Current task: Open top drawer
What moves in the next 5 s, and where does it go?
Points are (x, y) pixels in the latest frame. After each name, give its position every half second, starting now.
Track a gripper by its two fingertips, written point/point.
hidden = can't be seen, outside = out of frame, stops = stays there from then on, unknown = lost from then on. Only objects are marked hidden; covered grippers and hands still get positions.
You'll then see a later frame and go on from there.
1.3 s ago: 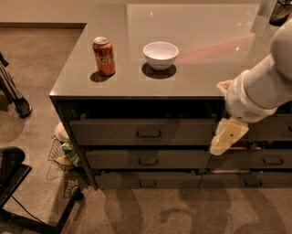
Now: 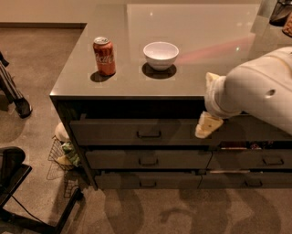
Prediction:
robot gripper: (199, 135)/(209, 75) (212, 159)/(217, 89) (206, 175)/(208, 105) (195, 181)/(195, 116) (191, 173)/(192, 115) (190, 165)/(189, 112) (188, 159)/(186, 111) (186, 152)/(185, 119) (184, 146)/(184, 127) (185, 143)/(184, 129) (185, 143)/(184, 129)

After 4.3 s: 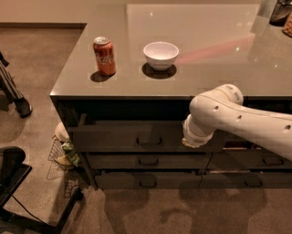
grey top drawer: (149, 134) (149, 134) (149, 134) (149, 134) (149, 134) (149, 134) (149, 134) (149, 134) (149, 134) (149, 139) (150, 148)
robot gripper: (185, 143)/(184, 129) (185, 143)/(184, 129) (185, 143)/(184, 129) (185, 143)/(184, 129) (185, 143)/(184, 129) (186, 153)/(185, 126) (188, 169)/(186, 122) (186, 164)/(185, 120) (185, 159)/(185, 117) (187, 160)/(185, 132) (190, 167)/(187, 141)

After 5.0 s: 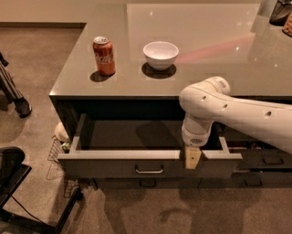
robot gripper: (190, 167)/(187, 141) (190, 166)/(187, 142) (189, 165)/(187, 144) (189, 164)/(187, 145) (189, 165)/(187, 146) (189, 167)/(187, 148) (189, 170)/(187, 151) (189, 170)/(187, 151) (189, 170)/(187, 151) (189, 170)/(187, 151) (189, 175)/(187, 147)

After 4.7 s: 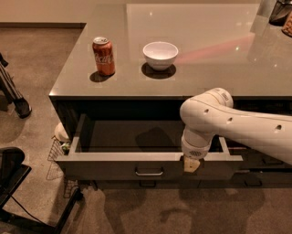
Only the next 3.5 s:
grey top drawer: (150, 149) (150, 149) (150, 149) (150, 149) (150, 150) (150, 151) (150, 160) (150, 171)
robot gripper: (189, 170)/(187, 151) (190, 177)/(188, 144) (191, 183)/(188, 138) (191, 187)/(188, 136) (189, 188)/(187, 142) (188, 188)/(186, 149) (189, 194)/(187, 170) (192, 205)/(189, 193)

